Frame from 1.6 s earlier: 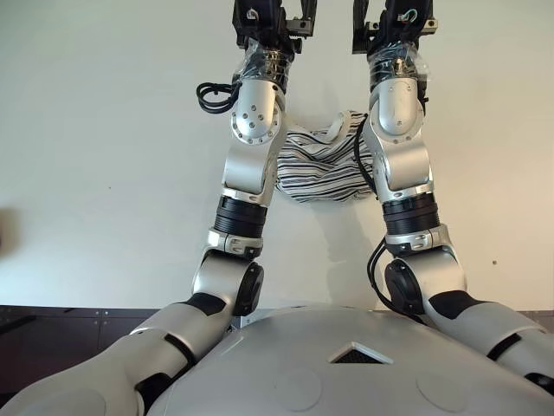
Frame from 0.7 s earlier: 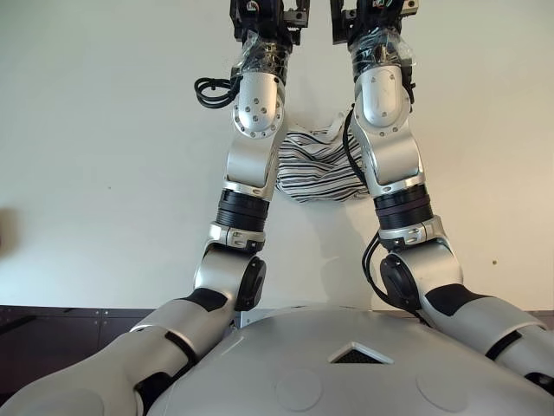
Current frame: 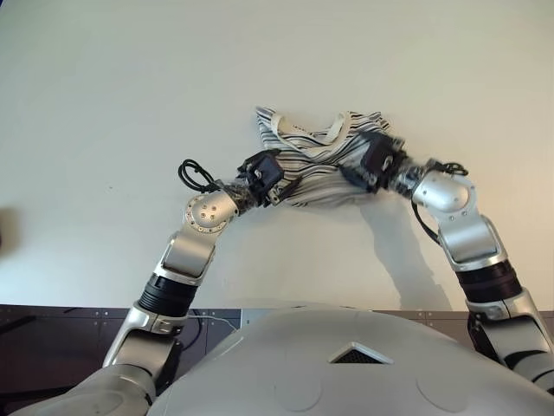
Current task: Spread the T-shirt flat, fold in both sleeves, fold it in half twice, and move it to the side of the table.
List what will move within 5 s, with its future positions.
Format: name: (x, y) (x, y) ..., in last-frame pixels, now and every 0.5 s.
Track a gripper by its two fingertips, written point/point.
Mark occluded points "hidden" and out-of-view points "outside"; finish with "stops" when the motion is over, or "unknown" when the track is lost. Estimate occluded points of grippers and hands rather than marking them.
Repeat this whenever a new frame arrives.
black-and-white striped T-shirt: (322, 157) (316, 166) (311, 175) (314, 184) (318, 193) (319, 194) (320, 194) (320, 193) (320, 192) (320, 191) (318, 140)
left gripper: (280, 151)/(302, 177) (268, 149)/(288, 176) (259, 151)/(276, 179) (263, 167)/(280, 196) (270, 176)/(285, 202) (271, 161)/(279, 179) (272, 147)/(273, 155) (259, 127)/(260, 131) (250, 118)/(257, 128) (259, 134)/(267, 146) (262, 144)/(265, 147)
right gripper: (358, 133)/(338, 166) (360, 140)/(340, 170) (366, 148)/(347, 175) (386, 162)/(366, 181) (391, 176)/(377, 188) (384, 170)/(375, 179) (377, 164)/(374, 169) (378, 158)/(376, 162) (381, 154)/(379, 158) stops

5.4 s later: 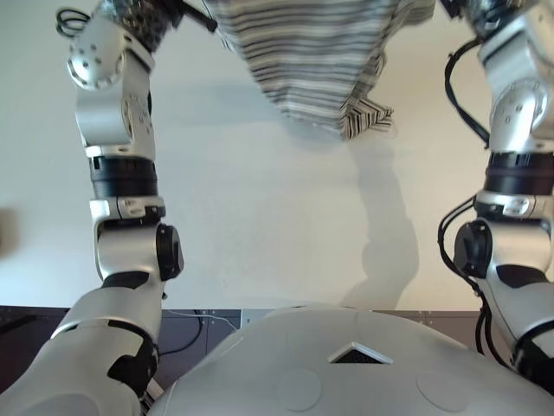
black-and-white striped T-shirt: (316, 39) (312, 17) (303, 17) (325, 95) (346, 173) (333, 185) (331, 187) (364, 175) (372, 170) (349, 159) (316, 147)
left gripper: outside outside outside outside outside (247, 55)/(256, 61) (195, 87)/(217, 97) (205, 122)/(225, 134) (249, 69)/(269, 81) (230, 80)/(246, 93) (192, 54)/(209, 67)
right gripper: outside outside outside outside outside (399, 62)/(389, 66) (454, 56)/(429, 68) (475, 101)/(456, 112) (447, 51)/(420, 68) (433, 64)/(406, 79) (411, 77)/(385, 95)

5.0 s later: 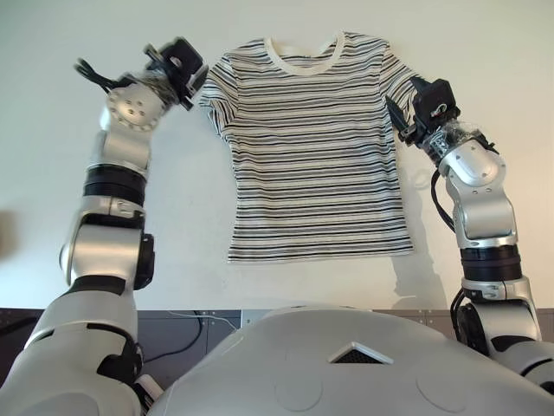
black-and-white striped T-shirt: (316, 147) (317, 154) (319, 175) (318, 197) (317, 197) (316, 183) (316, 176) stops
left gripper: (192, 54)/(209, 67) (260, 204)/(270, 224) (261, 210)/(275, 230) (262, 229)/(272, 248) (213, 142)/(230, 158) (184, 76)/(205, 92) (181, 82)/(197, 105) (196, 106)/(203, 127) (201, 107)/(204, 118) (230, 95)/(231, 101) (262, 87)/(268, 98)
right gripper: (411, 77)/(385, 95) (377, 183)/(365, 205) (377, 159)/(362, 184) (377, 174)/(364, 197) (404, 117)/(387, 137) (420, 81)/(397, 99) (422, 53)/(395, 70) (418, 42)/(389, 59) (415, 45)/(387, 61) (415, 47)/(387, 64) (411, 52)/(384, 69)

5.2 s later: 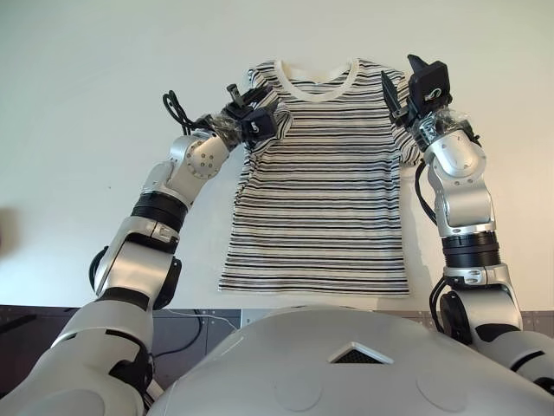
left gripper: (270, 87)/(280, 100) (161, 6)/(191, 10) (166, 32)/(190, 38) (179, 42)/(202, 48) (179, 44)/(201, 50) (180, 47)/(202, 54) (188, 61)/(209, 68) (184, 67)/(205, 73) (180, 98)/(198, 106) (206, 231)/(207, 250) (229, 266)/(223, 286)
right gripper: (409, 55)/(382, 71) (485, 67)/(461, 90) (446, 98)/(438, 119) (431, 103)/(429, 118) (420, 91)/(419, 98) (401, 78)/(400, 86) (384, 87)/(378, 103) (421, 95)/(407, 120) (379, 150)/(371, 172) (411, 236)/(413, 256) (396, 271)/(404, 287)

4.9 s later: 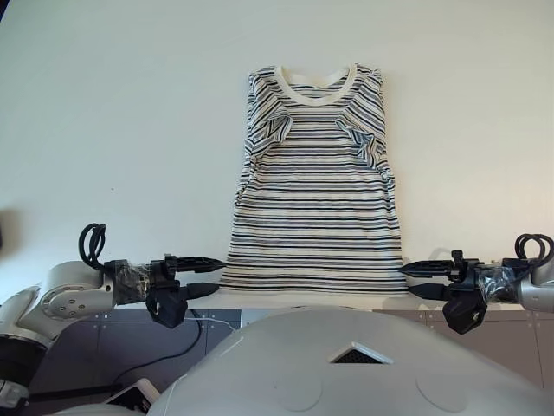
black-and-white striped T-shirt: (315, 184) (315, 184) (316, 192) (318, 202) (318, 159) (318, 135) (319, 134) (321, 134) (323, 155) (302, 191) (304, 187)
left gripper: (228, 264)/(220, 287) (236, 274)/(234, 282) (244, 287)/(242, 292) (252, 300)/(250, 305) (239, 145)/(240, 150) (239, 76)/(241, 80) (216, 59)/(224, 61) (176, 22)/(191, 21) (170, 63)/(182, 64) (171, 87)/(184, 91) (192, 130)/(203, 139)
right gripper: (398, 270)/(408, 289) (387, 276)/(391, 282) (388, 289)/(390, 294) (391, 303)/(394, 309) (403, 141)/(401, 146) (391, 71)/(388, 76) (384, 72)/(381, 82) (388, 71)/(383, 88) (391, 153)/(392, 175) (337, 207)/(337, 232) (352, 213)/(348, 233)

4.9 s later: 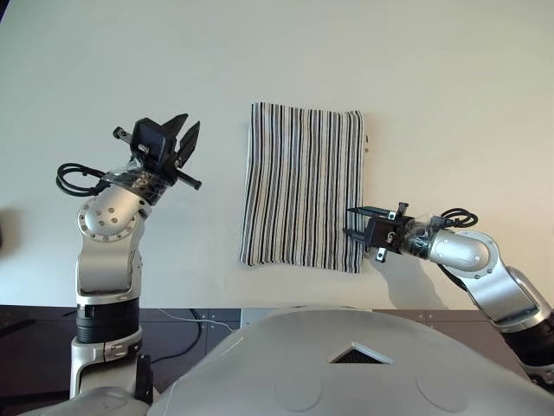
black-and-white striped T-shirt: (304, 187) (304, 187) (304, 187) (304, 187) (304, 187) (304, 187) (306, 189) (310, 207) (315, 171) (311, 160) (310, 157)
left gripper: (188, 114)/(200, 121) (209, 196)/(214, 209) (248, 225)/(246, 241) (248, 224)/(247, 239) (250, 224)/(248, 238) (246, 241)/(245, 254) (249, 247)/(247, 253) (252, 254)/(250, 259) (255, 151)/(256, 156) (246, 130)/(249, 135) (221, 110)/(231, 115)
right gripper: (347, 209)/(343, 230) (370, 231)/(370, 248) (364, 231)/(364, 248) (357, 231)/(362, 259) (347, 225)/(356, 251) (350, 230)/(357, 250) (355, 244)/(358, 249) (365, 245)/(369, 250) (377, 146)/(375, 153) (357, 118)/(353, 128) (345, 90)/(329, 107)

